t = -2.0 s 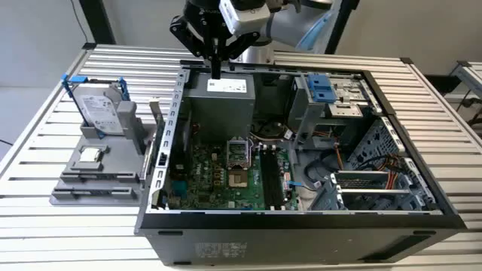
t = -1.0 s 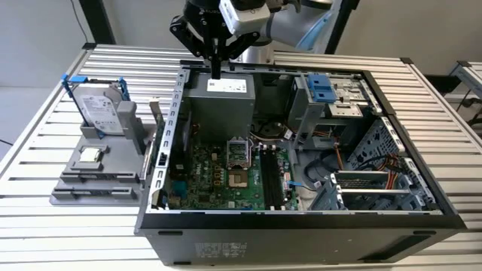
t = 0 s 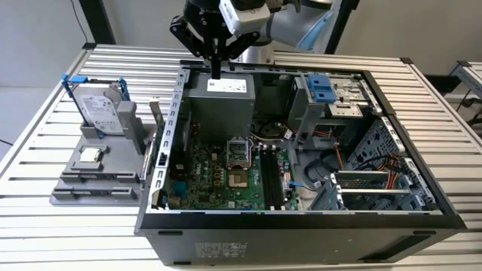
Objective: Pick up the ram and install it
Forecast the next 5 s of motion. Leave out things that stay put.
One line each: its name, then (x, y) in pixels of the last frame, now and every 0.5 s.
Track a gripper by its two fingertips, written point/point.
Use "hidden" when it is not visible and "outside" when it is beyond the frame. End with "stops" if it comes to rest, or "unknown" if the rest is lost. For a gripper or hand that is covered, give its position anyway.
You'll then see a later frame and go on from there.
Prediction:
gripper: (217, 76)/(217, 76) (199, 75)/(199, 75) (186, 75)/(186, 75) (174, 74)/(174, 74) (160, 74)/(160, 74) (146, 73)/(146, 73) (136, 73)/(136, 73) (125, 72)/(125, 72) (112, 72)/(112, 72) (100, 72)/(100, 72) (89, 71)/(89, 71)

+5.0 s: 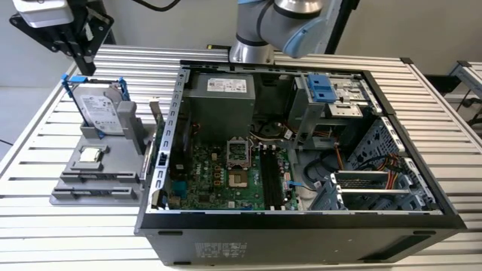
gripper: (89, 71)/(89, 71) (76, 71)/(76, 71) (72, 73)/(72, 73) (67, 82)/(67, 82) (62, 91)/(62, 91) (57, 101)/(57, 101) (51, 111)/(51, 111) (45, 120)/(45, 120) stops

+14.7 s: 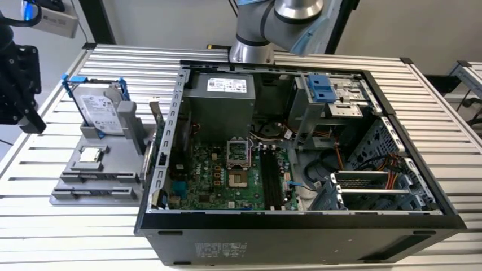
gripper: (36, 129)/(36, 129) (36, 128)/(36, 128) (37, 127)/(37, 127) (38, 126)/(38, 126) (39, 126)/(39, 126) (41, 129)/(41, 129) (45, 133)/(45, 133) (48, 137)/(48, 137) (54, 136)/(54, 136) (58, 139)/(58, 139) (60, 142)/(60, 142)

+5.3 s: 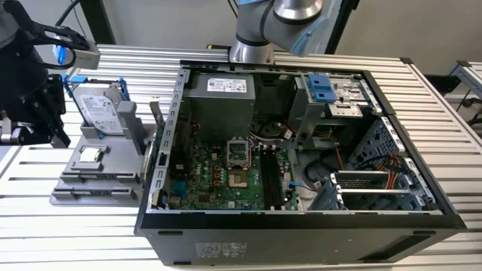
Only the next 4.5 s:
gripper: (62, 144)/(62, 144) (62, 144)/(62, 144) (67, 118)/(47, 163) (67, 118)/(47, 163) (71, 121)/(48, 166) (74, 125)/(50, 169) (76, 129)/(53, 173) (78, 132)/(55, 176) (80, 137)/(58, 180) (82, 142)/(60, 187)

